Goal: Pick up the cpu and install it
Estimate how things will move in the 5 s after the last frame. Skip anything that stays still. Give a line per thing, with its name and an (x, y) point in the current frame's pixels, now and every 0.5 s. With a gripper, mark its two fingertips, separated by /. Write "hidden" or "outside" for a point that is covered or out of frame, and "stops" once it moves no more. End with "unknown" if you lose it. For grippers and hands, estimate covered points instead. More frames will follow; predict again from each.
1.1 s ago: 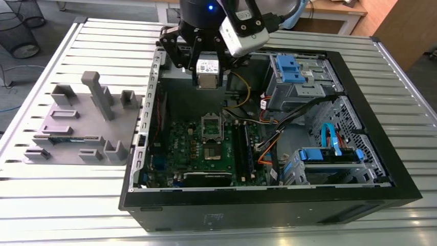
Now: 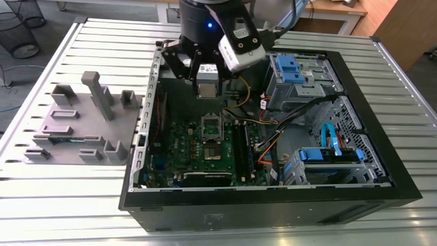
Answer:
square silver CPU: (208, 91) (210, 93) (211, 96) (213, 98) (215, 101) (216, 102) stops
gripper: (219, 93)/(199, 93) (219, 97)/(199, 98) (222, 99)/(202, 99) (226, 100)/(206, 100) (227, 102)/(207, 103) stops

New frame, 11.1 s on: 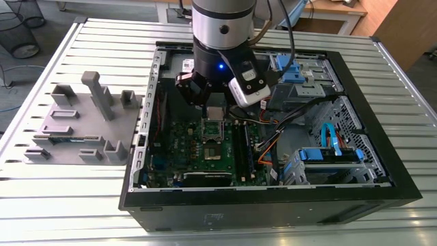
square silver CPU: (215, 114) (215, 117) (214, 120) (214, 123) (214, 125) (214, 129) (214, 134) (214, 137) (214, 139) (214, 142) (214, 144)
gripper: (226, 116)/(208, 116) (226, 118)/(207, 118) (226, 121)/(207, 121) (225, 124)/(207, 124) (225, 127)/(207, 128) (225, 131)/(207, 132) (225, 136)/(207, 136) (225, 138)/(208, 139) (225, 141)/(208, 141) (225, 143)/(208, 144) (225, 146)/(208, 147)

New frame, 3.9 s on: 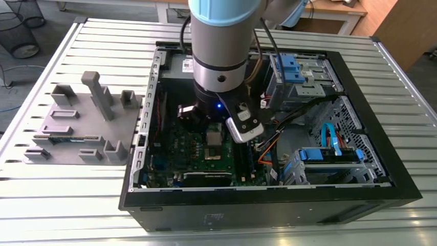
square silver CPU: (214, 139) (214, 141) (214, 144) (214, 146) (214, 149) stops
gripper: (225, 140)/(208, 141) (225, 143)/(208, 143) (225, 146)/(208, 146) (225, 148)/(208, 149) (225, 150)/(208, 151) stops

